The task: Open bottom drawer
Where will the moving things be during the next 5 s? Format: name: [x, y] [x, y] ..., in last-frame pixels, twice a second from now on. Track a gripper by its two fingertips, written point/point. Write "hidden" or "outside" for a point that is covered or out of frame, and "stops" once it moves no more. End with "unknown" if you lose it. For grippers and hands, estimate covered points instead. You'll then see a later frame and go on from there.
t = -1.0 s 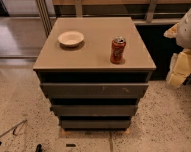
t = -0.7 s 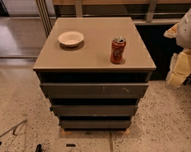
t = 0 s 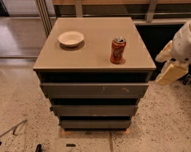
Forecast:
robot gripper: [155, 60]/[156, 82] [142, 92]/[141, 98] [132, 110]/[132, 112] [131, 117]/[131, 119] [130, 123]/[130, 125] [123, 129]/[124, 131] [121, 131]/[122, 133] [119, 132]/[119, 134] [114, 133]/[115, 135] [113, 130]/[113, 137] [115, 122]/[113, 143]

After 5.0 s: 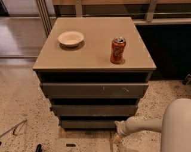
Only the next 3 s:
robot gripper: [115, 122]/[113, 143] [116, 119]/[114, 147] [115, 119]/[113, 145] [112, 118]/[110, 144] [110, 118]/[108, 142] [109, 118]/[107, 142] [109, 120]/[107, 144]

